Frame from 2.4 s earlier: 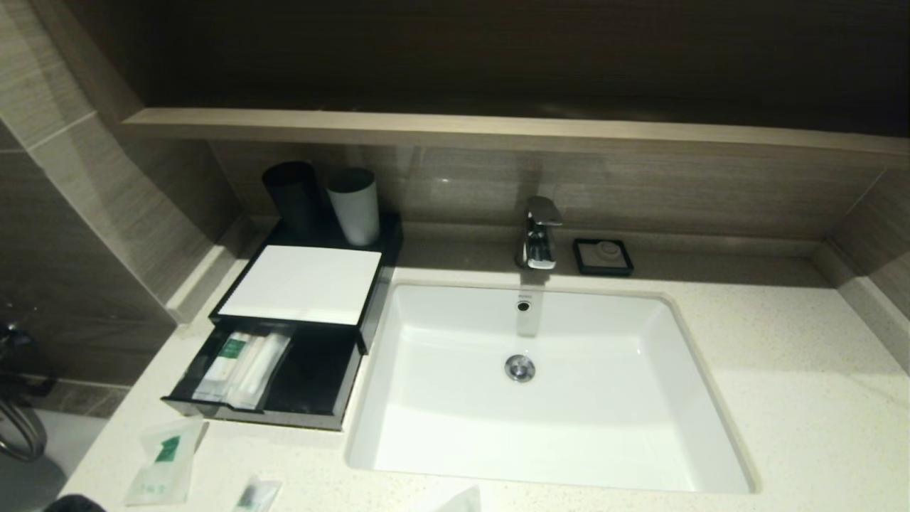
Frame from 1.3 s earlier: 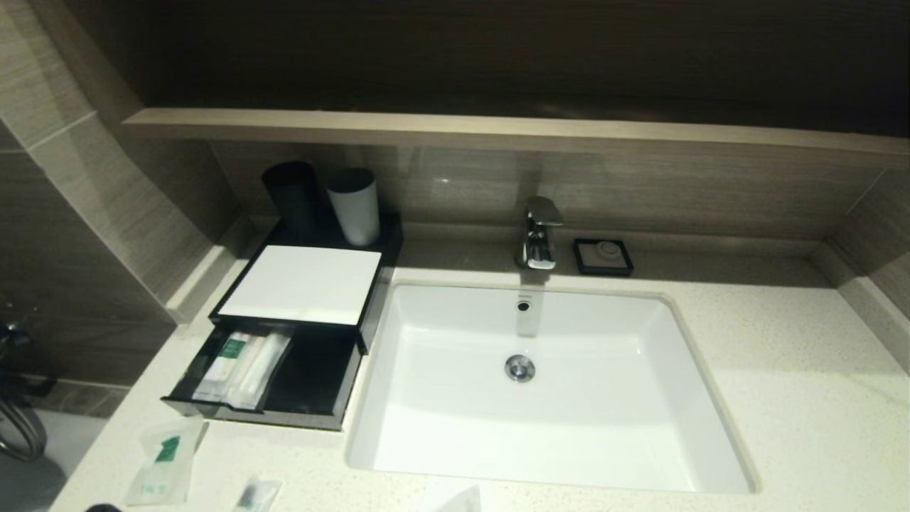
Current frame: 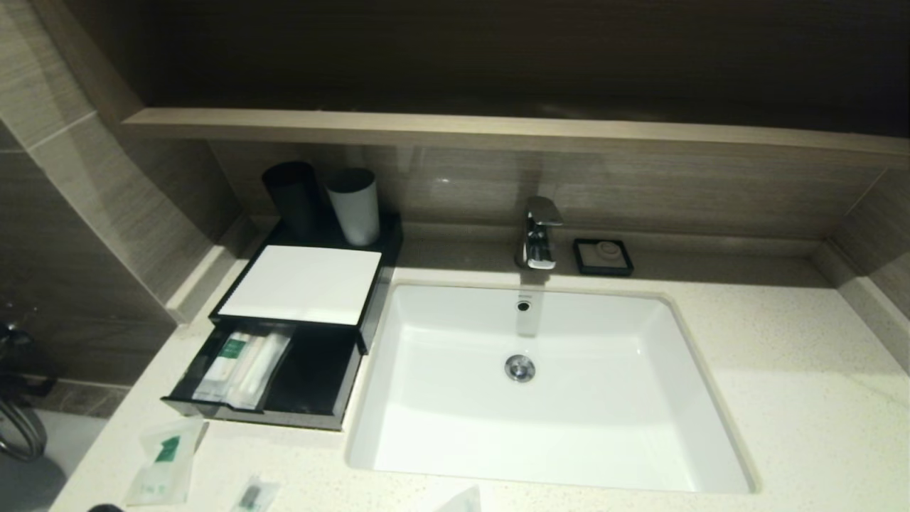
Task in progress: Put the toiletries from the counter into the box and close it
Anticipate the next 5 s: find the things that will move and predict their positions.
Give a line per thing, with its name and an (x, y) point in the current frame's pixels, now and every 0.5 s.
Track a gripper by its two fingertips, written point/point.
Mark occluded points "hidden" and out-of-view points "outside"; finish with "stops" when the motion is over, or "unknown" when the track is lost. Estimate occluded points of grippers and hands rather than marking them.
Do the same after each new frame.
long wrapped toiletry packet: (252, 503) (244, 502) (212, 487) (203, 460) (206, 439) (216, 430) (235, 415) (242, 408) (250, 400) (256, 392) (262, 383)
robot's left gripper: outside outside outside outside outside outside (179, 504)/(183, 504) (207, 460)/(211, 460) (226, 443)/(230, 443) (239, 431)/(243, 431) (245, 414)/(249, 414)

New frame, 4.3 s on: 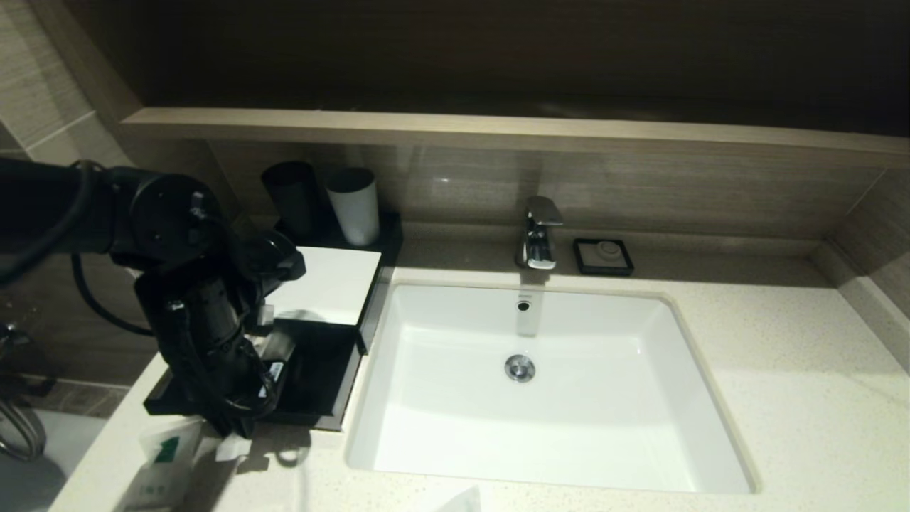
long wrapped toiletry packet: (255, 395) (260, 386) (267, 377) (275, 370) (282, 367) stops
robot's left gripper: (236, 436)/(239, 436) (244, 419)/(248, 419) (252, 404)/(256, 404) (264, 393)/(268, 393) (266, 386)/(269, 386) (257, 382)/(282, 383) (235, 375)/(298, 377) (230, 367)/(307, 369) (246, 338)/(306, 339) (331, 364)/(334, 365) (380, 418)/(382, 418)

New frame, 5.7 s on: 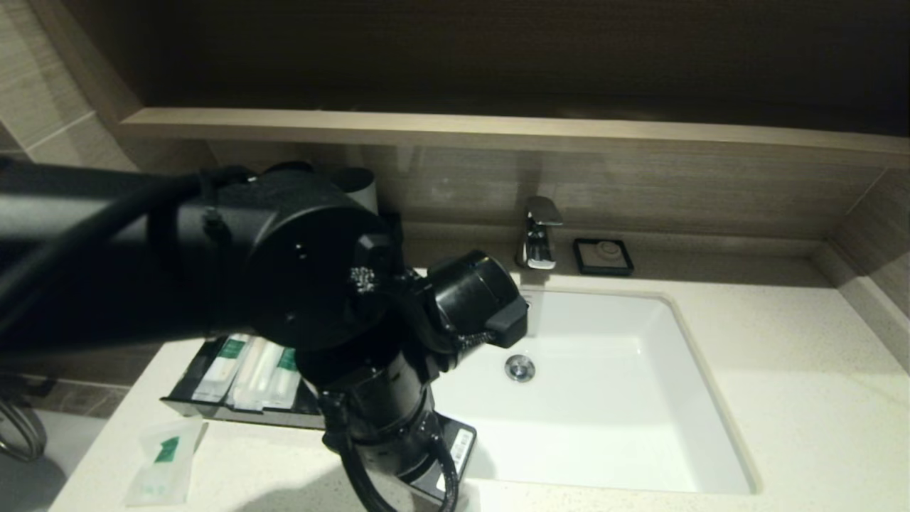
robot's left gripper: (412, 471)/(422, 476) (400, 476)/outside (405, 482)/outside (405, 487)/outside (402, 487)/outside (401, 484)/outside (402, 486)/outside (421, 507)/outside outside (435, 509)/(437, 511) (395, 447)/(398, 448)

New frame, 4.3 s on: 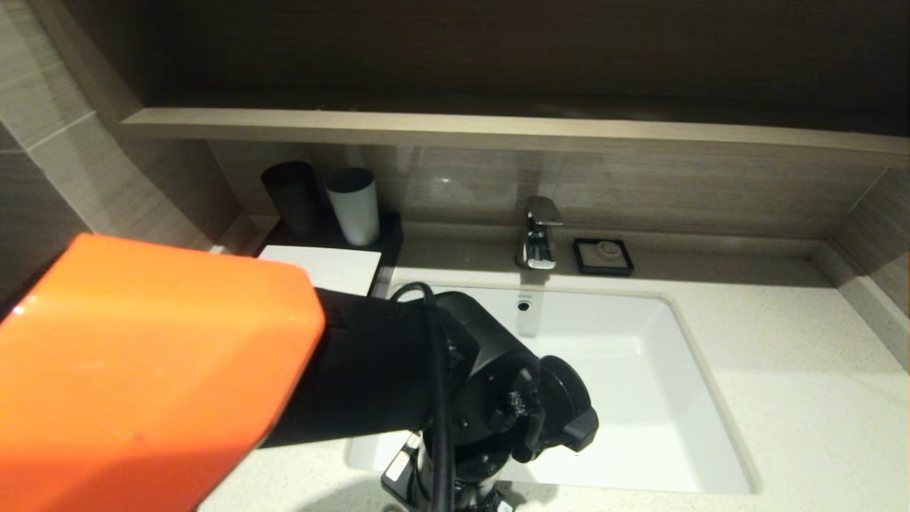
small white translucent packet: hidden hidden (377, 395) (334, 368) (314, 357) (315, 368) (315, 378) (317, 383) (320, 381) (324, 374) (327, 369)
robot's left gripper: outside (411, 470)/(413, 472) (368, 398)/(370, 399) (327, 358)/(329, 358) (305, 347)/(307, 347) (301, 360)/(303, 360) (301, 375)/(303, 375) (309, 376)/(311, 376) (311, 374)/(312, 374) (289, 368)/(332, 368) (274, 343)/(343, 342)

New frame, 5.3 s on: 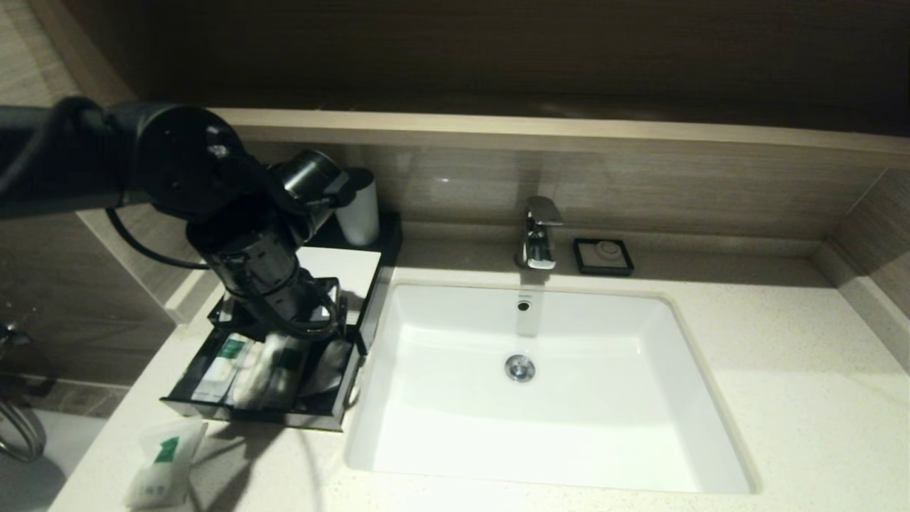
robot's left gripper: (259, 335)/(338, 333) (207, 372)/(265, 370) (149, 403)/(152, 403) (151, 419)/(154, 419) (151, 423)/(154, 423) (139, 471)/(141, 471) (115, 475)/(165, 471) (108, 480)/(186, 474) (99, 486)/(189, 477) stops

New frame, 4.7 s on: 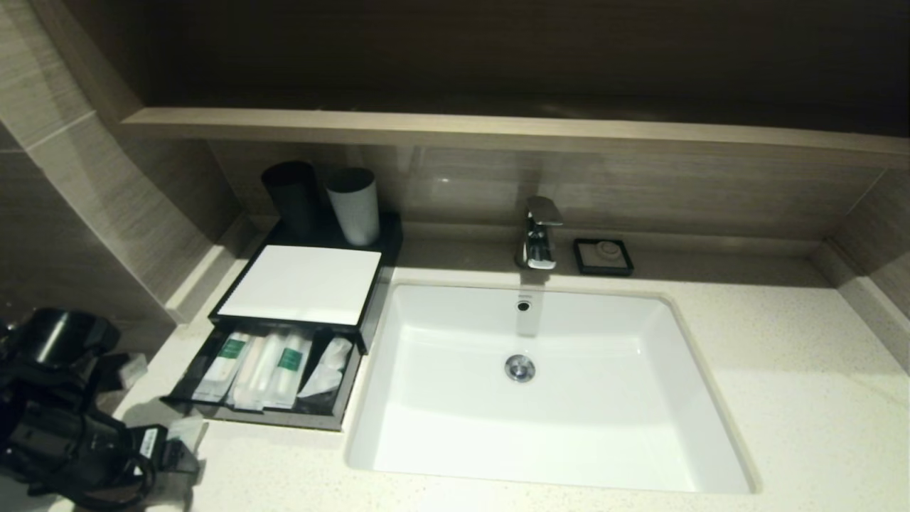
flat sachet with green label: (166, 459) (157, 452) (147, 445) (123, 432) (125, 397) (165, 357) (218, 335) (255, 338) (275, 348) (291, 359) (299, 366)
robot's left gripper: (98, 485)/(191, 472) (113, 481)/(179, 472) (138, 465)/(141, 465) (118, 447)/(121, 446) (134, 410)/(137, 409) (173, 369)/(176, 369) (228, 340)/(230, 340) (261, 347)/(263, 347) (274, 359)/(276, 359) (290, 367)/(292, 368) (295, 374)/(296, 374)

